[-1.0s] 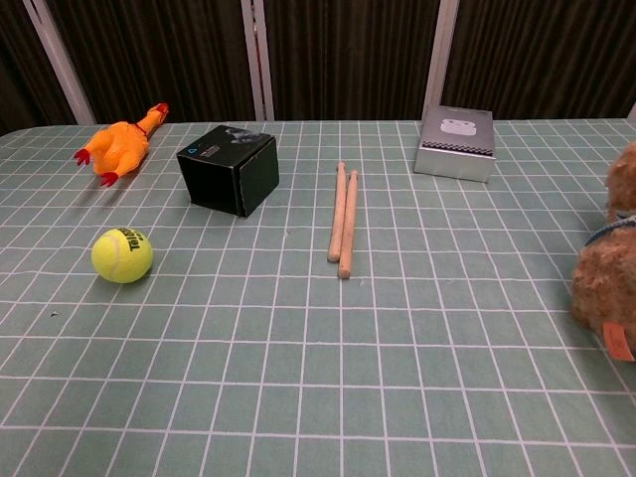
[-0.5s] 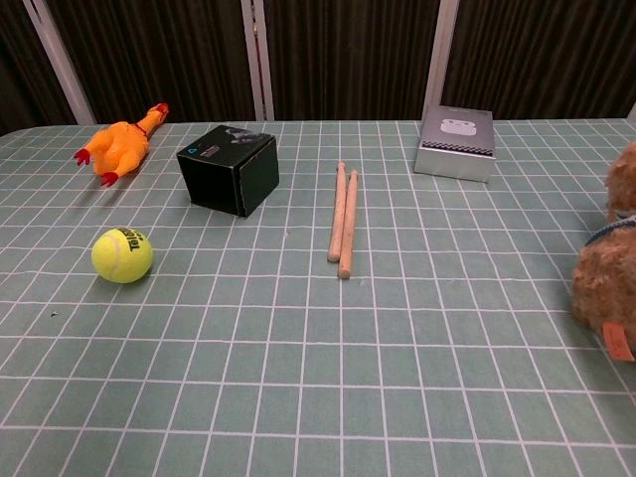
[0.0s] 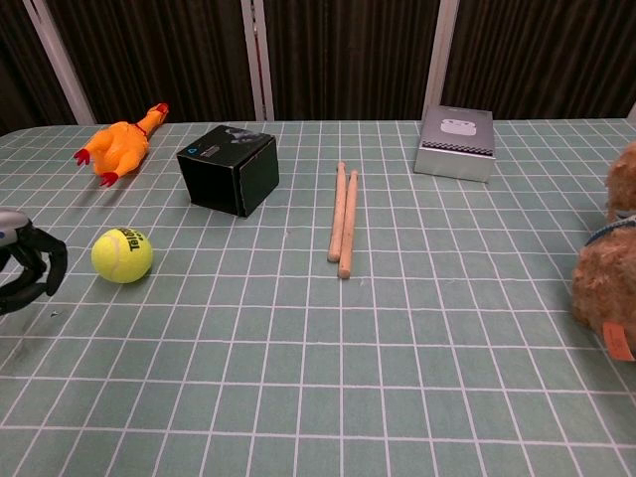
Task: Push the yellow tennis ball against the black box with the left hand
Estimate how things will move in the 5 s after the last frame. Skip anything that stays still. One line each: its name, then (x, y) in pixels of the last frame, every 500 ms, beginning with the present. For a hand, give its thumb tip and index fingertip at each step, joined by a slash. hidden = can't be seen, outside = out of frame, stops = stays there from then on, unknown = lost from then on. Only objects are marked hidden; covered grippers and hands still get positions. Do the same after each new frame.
yellow tennis ball: (122, 255) (124, 254) (130, 250) (130, 241) (129, 237) (129, 237) (136, 232) (162, 216) (178, 202) (191, 195) (210, 183)
silver and black robot hand: (44, 287)/(50, 293) (89, 310)/(99, 313) (102, 308)/(119, 304) (104, 297)/(120, 293) (98, 299)/(102, 299) (82, 290)/(85, 291) (90, 276)/(92, 279) (115, 258)/(120, 261) (137, 243)/(143, 246) (153, 224)/(159, 226) (169, 218)/(192, 203)

